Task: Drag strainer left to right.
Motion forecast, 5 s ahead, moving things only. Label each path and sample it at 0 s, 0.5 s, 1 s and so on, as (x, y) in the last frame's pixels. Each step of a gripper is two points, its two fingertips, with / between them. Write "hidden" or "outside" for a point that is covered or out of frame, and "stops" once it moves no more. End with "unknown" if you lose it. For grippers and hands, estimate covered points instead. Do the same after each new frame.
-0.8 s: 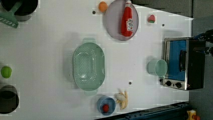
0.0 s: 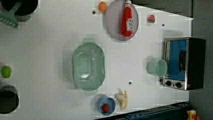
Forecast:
green oval strainer: (89, 67) (89, 67) (89, 67) (89, 67) (89, 67) (90, 66) (91, 66) (98, 65) (105, 64) (115, 64) (125, 65)
black two-finger gripper: outside outside outside (88, 62)/(93, 79) (87, 59)/(91, 75) (92, 57)/(95, 72) (93, 55)/(95, 70) (101, 54)/(103, 70) (110, 54)/(111, 69) (119, 55)/(120, 70) (128, 56)/(130, 70)

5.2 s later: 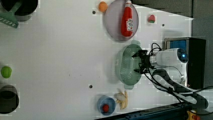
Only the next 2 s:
green oval strainer: (129, 65) (134, 65) (139, 65) (141, 65) (141, 65)
black two-finger gripper: (132, 57)/(134, 70) (136, 56)/(138, 70) (141, 56)/(142, 69) (145, 56)/(148, 69) (147, 57)/(153, 70)

